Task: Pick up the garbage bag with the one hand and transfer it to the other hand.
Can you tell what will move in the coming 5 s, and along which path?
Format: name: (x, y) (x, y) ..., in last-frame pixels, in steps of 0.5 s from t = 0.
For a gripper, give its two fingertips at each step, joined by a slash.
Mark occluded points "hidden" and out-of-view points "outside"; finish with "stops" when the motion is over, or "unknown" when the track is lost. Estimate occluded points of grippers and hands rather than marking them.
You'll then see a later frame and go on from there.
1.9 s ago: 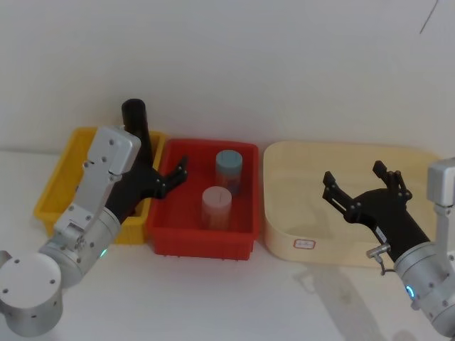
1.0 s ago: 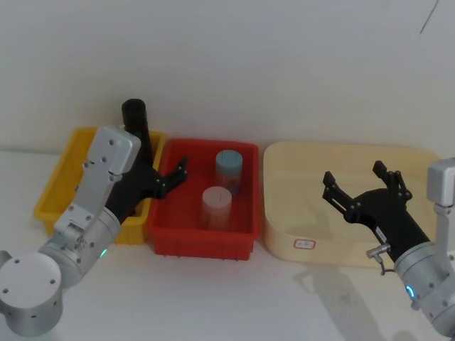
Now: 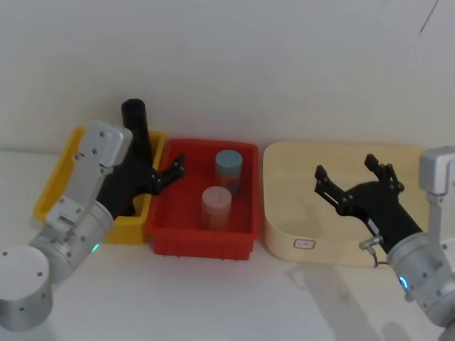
robot's left gripper: (141, 128)/(185, 153) (101, 113)/(146, 137) (48, 127)/(91, 146) (53, 129)/(94, 146) (76, 132)/(112, 145) (104, 136)/(136, 148) (115, 136)/(146, 147) (118, 136)/(148, 147) (122, 137)/(147, 146) (126, 139)/(143, 145) (126, 139)/(142, 144)
robot's right gripper: (320, 166)/(367, 155) (279, 138)/(327, 126) (246, 129)/(293, 117) (231, 130)/(277, 118) (218, 130)/(263, 118) (208, 132)/(253, 120) (207, 142)/(250, 131) (212, 155)/(253, 145) (217, 173)/(256, 163) (215, 189)/(253, 177) (198, 196)/(235, 182)

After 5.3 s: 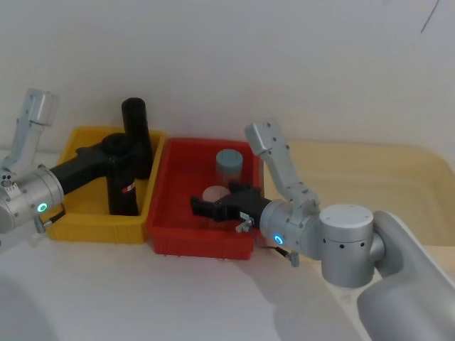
black garbage bag roll with red label: (120, 175) (120, 175) (120, 175) (122, 168) (133, 138) (175, 96) (237, 73) (290, 74) (307, 77) (308, 79) (310, 81)
toothpick jar with pink lid: (216, 208) (216, 208) (217, 208) (217, 199) (224, 170) (268, 136) (331, 124) (385, 160) (401, 203) (399, 200) (397, 197)
robot's left gripper: (126, 139)/(142, 144) (126, 139)/(142, 144) (126, 139)/(142, 144) (127, 135)/(143, 141) (135, 99)/(152, 107) (177, 43)/(194, 53) (247, 23)/(262, 32) (304, 28)/(318, 36) (324, 31)/(336, 39) (326, 35)/(339, 43) (325, 37)/(337, 45)
robot's right gripper: (191, 197)/(228, 182) (193, 201)/(228, 183) (198, 201)/(226, 187) (199, 197)/(223, 185) (201, 162)/(227, 149) (246, 115)/(276, 103) (312, 105)/(345, 96) (382, 127)/(416, 124) (413, 152)/outside (407, 155)/outside (377, 158)/(426, 154)

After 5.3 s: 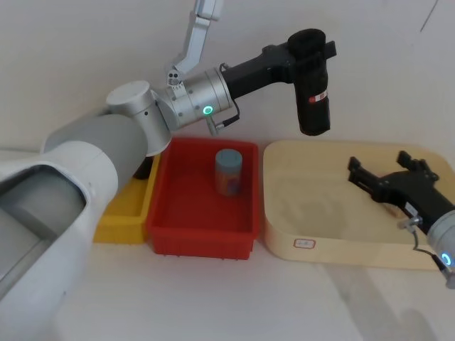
black garbage bag roll with red label: (311, 82) (311, 82) (311, 82) (311, 82) (311, 82) (311, 82) (316, 83) (329, 84) (342, 86) (362, 116) (393, 188)
robot's right gripper: (352, 158)/(399, 151) (311, 140)/(356, 127) (293, 125)/(339, 108) (287, 114)/(333, 95) (283, 104)/(328, 85) (285, 96)/(322, 81) (290, 91)/(315, 82) (290, 91)/(315, 81) (305, 91)/(330, 83) (350, 97)/(377, 93) (390, 109)/(438, 110)

